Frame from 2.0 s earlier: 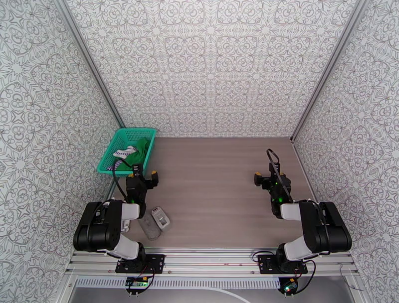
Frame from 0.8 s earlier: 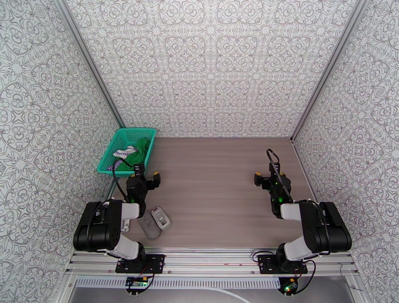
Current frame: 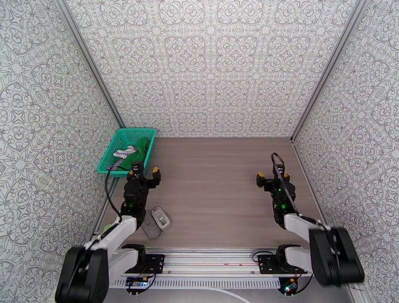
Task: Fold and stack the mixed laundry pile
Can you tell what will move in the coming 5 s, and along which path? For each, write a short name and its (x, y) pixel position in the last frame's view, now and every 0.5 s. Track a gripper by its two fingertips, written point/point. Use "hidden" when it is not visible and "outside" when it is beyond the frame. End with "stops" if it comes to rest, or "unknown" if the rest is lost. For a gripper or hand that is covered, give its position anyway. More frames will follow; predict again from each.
green t-shirt: (133, 156) (133, 156) (133, 156) (133, 156) (133, 156) (135, 142) (189, 152) (210, 162) (211, 172) (211, 178) (211, 176)
left gripper: (132, 171)/(156, 168) (133, 151)/(153, 149) (117, 145)/(130, 142) (132, 160)/(142, 155) (137, 156)/(139, 155) (136, 119)/(138, 119) (178, 119)/(180, 120) (196, 133)/(198, 134) (198, 156)/(200, 157) (197, 168)/(199, 169) (192, 160)/(194, 161)
right gripper: (260, 173)/(286, 174) (240, 158)/(249, 155) (218, 163)/(225, 158) (217, 163)/(224, 158) (217, 163)/(224, 158) (218, 151)/(225, 147) (232, 142)/(239, 138) (234, 149)/(242, 148) (228, 166)/(236, 169) (225, 177)/(231, 181) (228, 170)/(229, 172)

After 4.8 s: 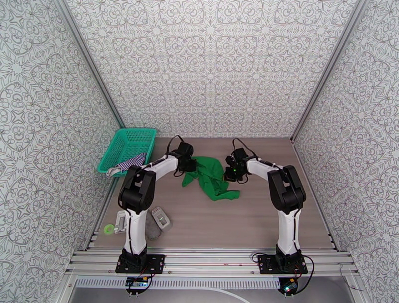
green t-shirt: (211, 178) (211, 172) (239, 163) (274, 158) (256, 166) (241, 166) (238, 168) (237, 171) (232, 173) stops
left gripper: (194, 165)/(196, 166) (188, 151)/(190, 153) (187, 126)/(189, 127) (192, 113)/(194, 114) (210, 146)/(221, 153) (211, 141)/(222, 149) (209, 142)/(215, 147) (207, 147)/(209, 149) (204, 151)/(206, 152) stops
right gripper: (225, 178)/(227, 180) (231, 158)/(233, 160) (262, 129)/(264, 129) (282, 105)/(285, 103) (239, 121)/(241, 120) (227, 124)/(229, 123) (232, 130)/(236, 127) (240, 144)/(248, 142) (252, 182)/(264, 189) (252, 188)/(263, 193) (252, 194)/(261, 198)

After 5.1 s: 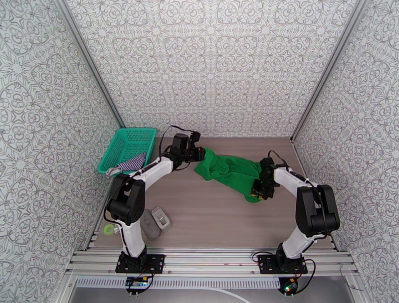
green t-shirt: (231, 173) (230, 171) (226, 161) (215, 153) (214, 178) (211, 181) (211, 181) (211, 181) (211, 180) (211, 179) (213, 173)
left gripper: (203, 151)/(204, 152) (197, 145)/(199, 146) (179, 129)/(181, 131) (153, 123)/(155, 125) (179, 139)/(181, 140) (171, 157)/(181, 154) (159, 189)/(176, 181) (159, 192)/(176, 185) (159, 190)/(173, 184) (164, 190)/(170, 188) (171, 172)/(173, 171)
right gripper: (252, 195)/(261, 199) (255, 176)/(259, 178) (276, 145)/(278, 146) (311, 123)/(313, 123) (265, 147)/(267, 148) (257, 159)/(268, 165) (259, 194)/(272, 202) (259, 203)/(267, 209) (258, 198)/(262, 201) (257, 195)/(261, 198) (260, 182)/(263, 184)

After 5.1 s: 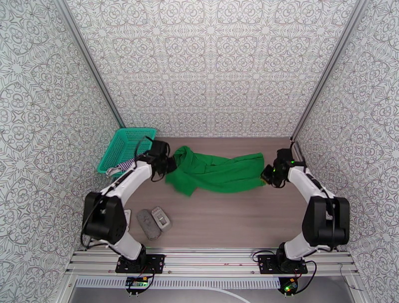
green t-shirt: (214, 172) (209, 149) (209, 138) (212, 127) (211, 121) (215, 167) (216, 176) stops
left gripper: (173, 168)/(175, 166) (152, 115)/(155, 115) (150, 86)/(152, 87) (159, 88)/(161, 89) (155, 104)/(159, 105) (168, 155)/(177, 153) (185, 174)/(198, 169) (190, 168)/(203, 163) (189, 166)/(202, 160) (174, 191)/(188, 183) (168, 209)/(183, 200)
right gripper: (261, 178)/(264, 180) (283, 141)/(286, 140) (288, 114)/(289, 113) (278, 103)/(280, 102) (281, 114)/(285, 114) (272, 158)/(280, 161) (255, 171)/(267, 178) (257, 160)/(262, 163) (258, 150)/(261, 153) (262, 159)/(271, 167) (264, 174)/(274, 183)

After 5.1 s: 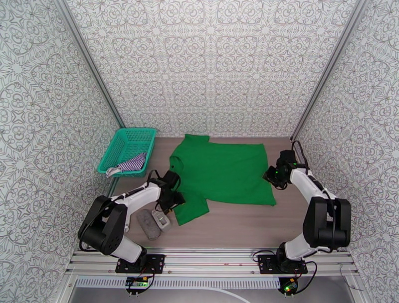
green t-shirt: (216, 175) (216, 175) (216, 175) (217, 174) (217, 174) (218, 173) (218, 174) (218, 174) (218, 173) (219, 168) (218, 166)
left gripper: (168, 212)/(184, 203) (170, 211)/(182, 205) (176, 207)/(178, 206) (176, 202)/(178, 201) (176, 197)/(178, 197) (176, 193)/(178, 192) (177, 192)/(179, 191) (177, 191)/(179, 191) (175, 188)/(177, 187) (172, 181)/(174, 180) (175, 175)/(177, 174)
right gripper: (264, 178)/(274, 186) (264, 182)/(274, 191) (270, 188)/(277, 195) (271, 190)/(277, 195) (272, 192)/(276, 195) (273, 193)/(276, 195) (273, 195)/(277, 201) (273, 198)/(279, 207) (274, 199)/(278, 205) (274, 187)/(277, 190) (273, 176)/(275, 179)

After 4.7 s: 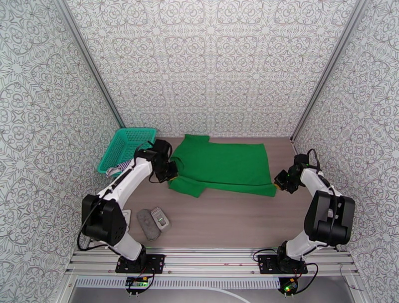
left gripper: (174, 178)/(176, 176) (176, 173)/(178, 172) (170, 172)/(179, 166) (178, 182)/(192, 175) (190, 191)/(201, 188) (196, 184)/(198, 183) (193, 176)/(202, 174) (187, 172)/(201, 168) (172, 181)/(185, 175) (174, 181)/(187, 174) (176, 181)/(188, 174)
right gripper: (275, 184)/(277, 186) (271, 171)/(274, 173) (267, 168)/(275, 174) (254, 173)/(264, 179) (252, 175)/(262, 180) (252, 175)/(262, 180) (252, 172)/(262, 177) stops

